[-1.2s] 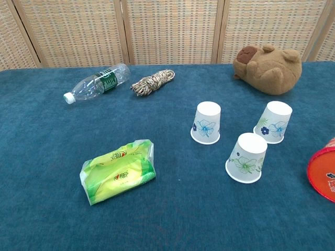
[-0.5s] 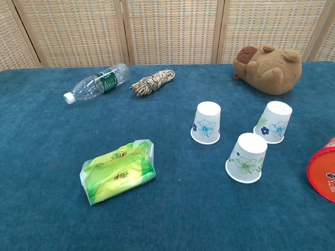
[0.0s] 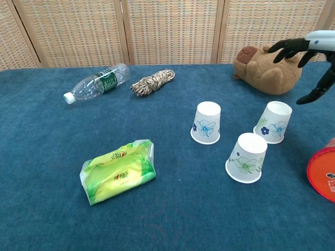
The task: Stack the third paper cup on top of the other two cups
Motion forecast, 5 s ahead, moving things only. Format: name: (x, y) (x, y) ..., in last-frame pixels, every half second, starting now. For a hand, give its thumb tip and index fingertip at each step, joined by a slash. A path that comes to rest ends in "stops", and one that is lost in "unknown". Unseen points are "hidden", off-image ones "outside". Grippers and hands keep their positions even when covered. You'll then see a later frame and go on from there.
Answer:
paper cup with blue flowers: (206, 123) (206, 123) (206, 123) (202, 123) (198, 123) stops
paper cup with blue flowers: (273, 123) (273, 123) (272, 121) (244, 115) (231, 115) (231, 118) stops
paper cup with green flowers: (247, 158) (247, 158) (247, 158) (247, 158) (247, 158) (247, 158) (247, 158) (247, 158) (246, 158) (245, 136) (240, 89)
five-fingered robot hand: (297, 102)/(269, 52) (276, 123)/(252, 87) (272, 126)/(259, 108) (244, 121)/(232, 102) (233, 123)/(216, 99) (236, 131)/(209, 91) (244, 148)/(207, 97) (250, 163)/(210, 114) (249, 165)/(221, 133) (244, 137)/(229, 118) (240, 87)/(225, 69)

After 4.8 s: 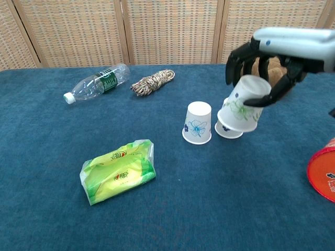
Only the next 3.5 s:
paper cup with green flowers: (244, 104) (235, 67) (226, 85) (224, 87) (223, 89) stops
five-fingered robot hand: (244, 103)/(228, 84) (232, 62)/(220, 47) (221, 82)/(210, 66) (219, 84)/(209, 70) (219, 89)/(206, 71) (223, 94)/(203, 67) (247, 80)/(217, 39) outside

